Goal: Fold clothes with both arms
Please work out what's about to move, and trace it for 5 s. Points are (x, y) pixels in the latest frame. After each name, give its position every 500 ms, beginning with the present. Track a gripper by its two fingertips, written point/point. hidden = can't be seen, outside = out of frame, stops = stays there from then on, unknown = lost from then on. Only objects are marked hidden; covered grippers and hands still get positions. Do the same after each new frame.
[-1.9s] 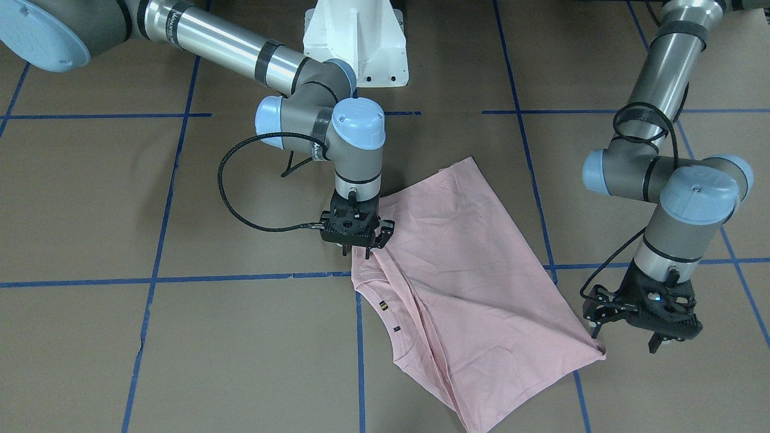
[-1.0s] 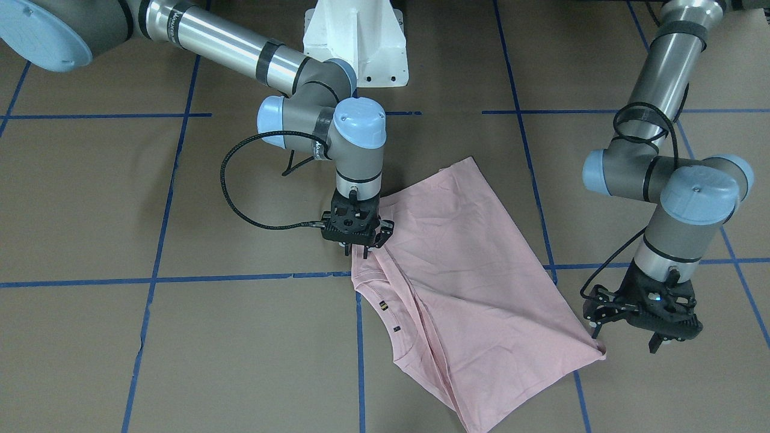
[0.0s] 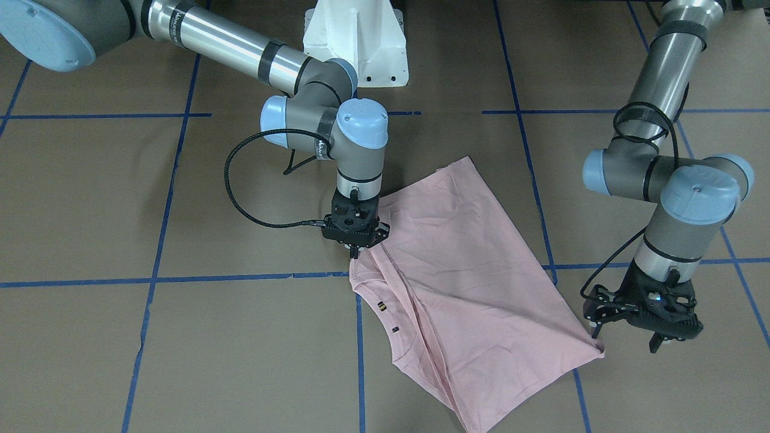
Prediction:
pink shirt: (468, 295) (428, 274) (389, 254) (368, 240) (363, 233) stops
robot's left gripper: (648, 350)/(594, 336) (647, 349)/(592, 335) (645, 349)/(590, 334) (641, 348)/(586, 332) (616, 326)/(566, 308) (549, 230)/(507, 215) (478, 161)/(446, 155) (446, 144)/(428, 142) (437, 132)/(420, 131) stops
robot's right gripper: (356, 258)/(355, 258) (343, 250)/(342, 250) (297, 198)/(296, 198) (293, 161)/(292, 161) (305, 147)/(282, 147) (313, 130)/(273, 132) stops

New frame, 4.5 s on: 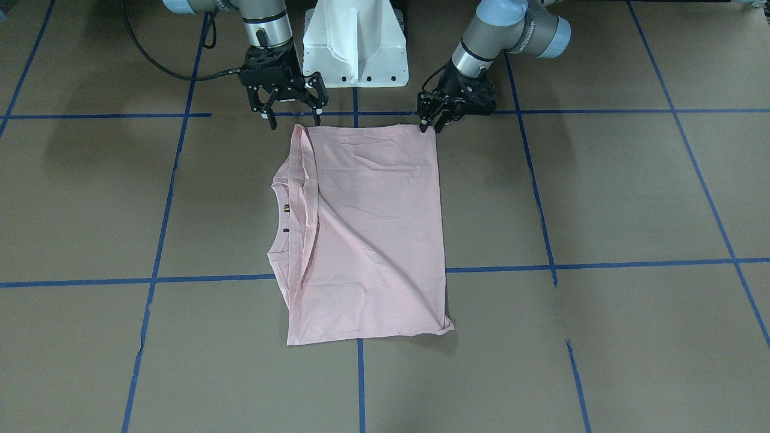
robot's right gripper: (318, 127)/(278, 130) (317, 127)/(277, 131) (318, 127)/(278, 130) (319, 127)/(278, 130) (318, 127)/(278, 130) (329, 127)/(291, 129) (332, 138)/(296, 136) (323, 147)/(294, 144) (321, 152)/(294, 149) stops

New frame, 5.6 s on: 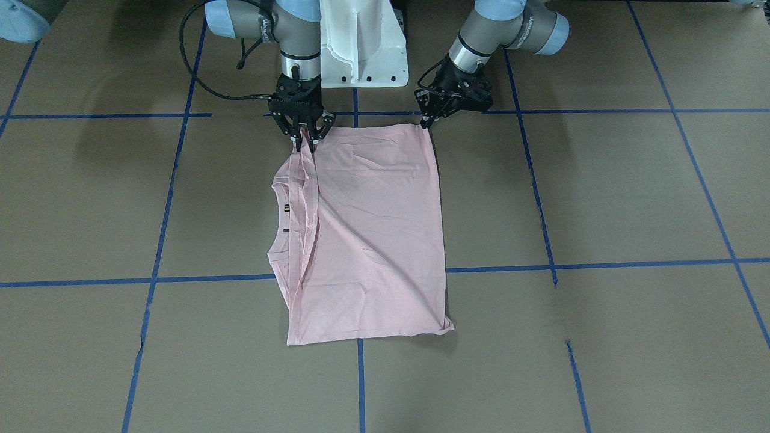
pink shirt: (363, 233) (363, 233) (363, 233) (362, 222) (358, 178) (355, 141) (356, 169) (356, 184) (356, 199) (356, 206) (355, 210)
robot's left gripper: (423, 128)/(423, 128) (423, 128)/(423, 128) (423, 128)/(422, 128) (421, 126)/(420, 126) (418, 76)/(418, 76) (416, 27)/(416, 27) (413, 87)/(413, 87) (428, 164)/(428, 164) (435, 201)/(435, 201) (441, 212)/(441, 212) (495, 249)/(471, 246)
robot's right gripper: (313, 154)/(301, 152) (314, 154)/(295, 152) (309, 154)/(301, 153) (309, 152)/(307, 152) (305, 111)/(304, 111) (291, 75)/(289, 74) (302, 117)/(301, 117) (309, 182)/(308, 182) (316, 225)/(314, 225) (308, 238)/(304, 237) (305, 271)/(268, 269)

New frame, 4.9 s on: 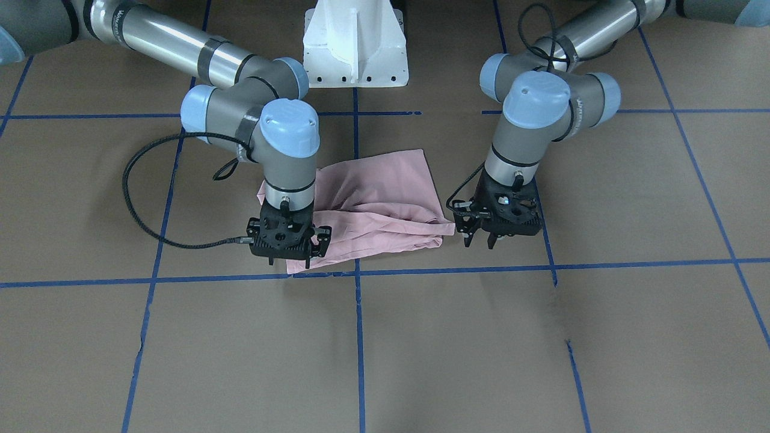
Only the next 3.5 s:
robot's left gripper: (487, 246)/(467, 244) (522, 246)/(476, 236) (612, 213)/(561, 196) (754, 184)/(697, 168) outside/(752, 163) outside stops
robot's right gripper: (305, 267)/(276, 265) (292, 274)/(242, 275) (216, 246)/(160, 255) (53, 219)/outside outside outside outside outside

